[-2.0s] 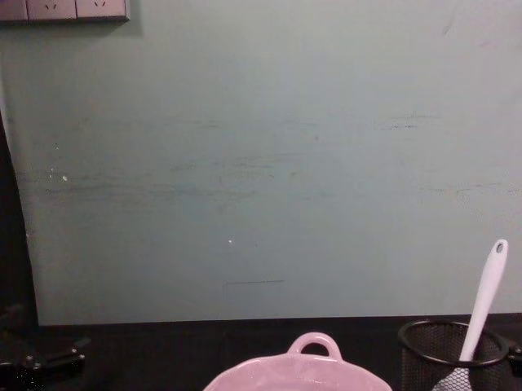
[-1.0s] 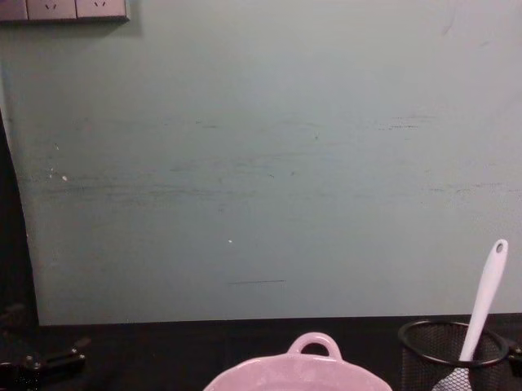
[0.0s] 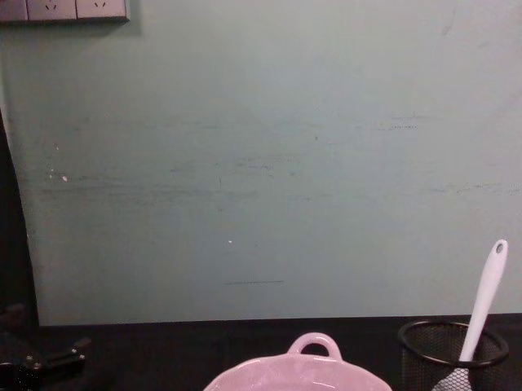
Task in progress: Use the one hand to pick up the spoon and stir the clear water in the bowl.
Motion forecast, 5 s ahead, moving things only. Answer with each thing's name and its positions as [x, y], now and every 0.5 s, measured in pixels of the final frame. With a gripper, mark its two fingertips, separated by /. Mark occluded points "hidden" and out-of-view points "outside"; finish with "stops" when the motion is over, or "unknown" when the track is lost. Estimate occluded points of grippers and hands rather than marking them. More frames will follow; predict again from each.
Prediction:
white silicone spatula: [471, 340] [471, 340] [471, 340] [471, 340] [471, 340] [462, 328] [473, 292] [462, 252] [450, 213] [416, 189] [346, 191]
robot's right gripper: outside [481, 246]/outside [478, 229]/[508, 278] [468, 238]/[499, 277] [478, 248]/[497, 270] [482, 240]/[486, 245] [471, 205]/[477, 207] [443, 105]/[450, 106] [437, 89]/[443, 90] [437, 90]/[443, 91] [337, 90]/[343, 91]

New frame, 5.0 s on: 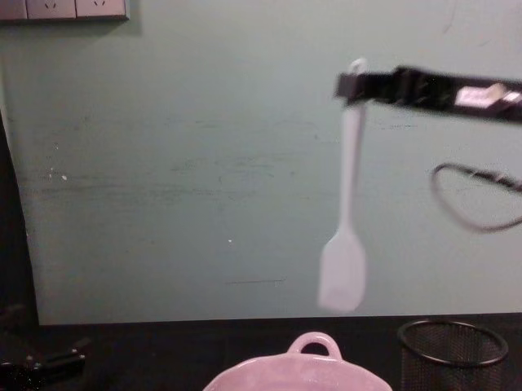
white silicone spatula: [346, 191] [287, 281] [275, 306] [285, 321] [303, 337] [309, 333] [305, 316] [300, 305] [287, 325] [259, 325] [270, 316]
robot's right gripper: [337, 90]/[343, 91] [265, 207]/[271, 206] [250, 227]/[256, 226] [294, 217]/[300, 216] [308, 233]/[314, 231] [232, 250]/[239, 247] [233, 225]/[240, 223] [303, 211]/[309, 210] [292, 227]/[298, 226] [229, 230]/[236, 228] [254, 218]/[260, 217]

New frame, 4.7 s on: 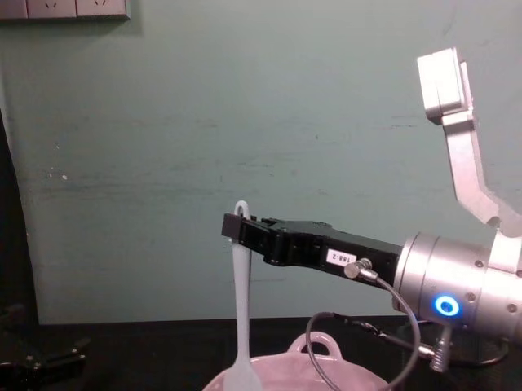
white silicone spatula: [243, 319] [288, 314] [315, 317] [268, 335] [263, 321] [293, 314] [284, 326] [252, 326] [265, 314] [313, 305] [266, 320]
robot's right gripper: [229, 223]/[236, 222] [287, 212]/[294, 211] [307, 222]/[313, 221] [235, 237]/[242, 235] [235, 229]/[241, 228] [310, 213]/[316, 212] [291, 231]/[297, 229] [216, 230]/[223, 228] [236, 222]/[242, 220] [301, 214]/[307, 212] [247, 230]/[254, 228]

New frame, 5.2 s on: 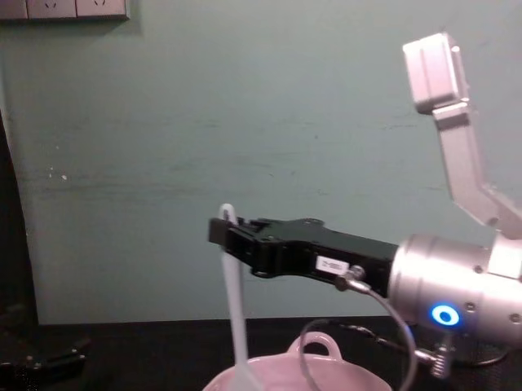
white silicone spatula: [239, 327] [245, 308] [320, 298] [310, 311] [251, 339] [256, 314] [312, 314] [343, 286] [356, 240] [424, 197] [446, 262]
robot's right gripper: [214, 227]/[221, 225] [228, 213]/[235, 212] [308, 207]/[314, 206] [302, 212]/[308, 211] [221, 237]/[229, 235] [242, 217]/[249, 216] [315, 214]/[321, 213] [276, 232]/[283, 230] [273, 182]/[280, 181] [422, 93]/[430, 93] [468, 168]/[476, 169]

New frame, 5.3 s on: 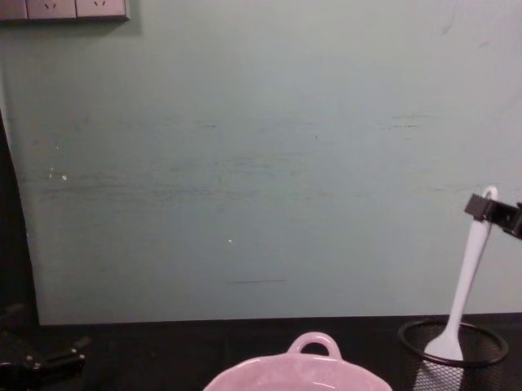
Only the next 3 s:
white silicone spatula: [459, 301] [466, 325] [473, 336] stops
robot's right gripper: [473, 203]/[479, 205] [488, 232]/[494, 236] [482, 251]/[507, 267] [507, 277]/outside outside [511, 336]/outside [514, 335]/outside

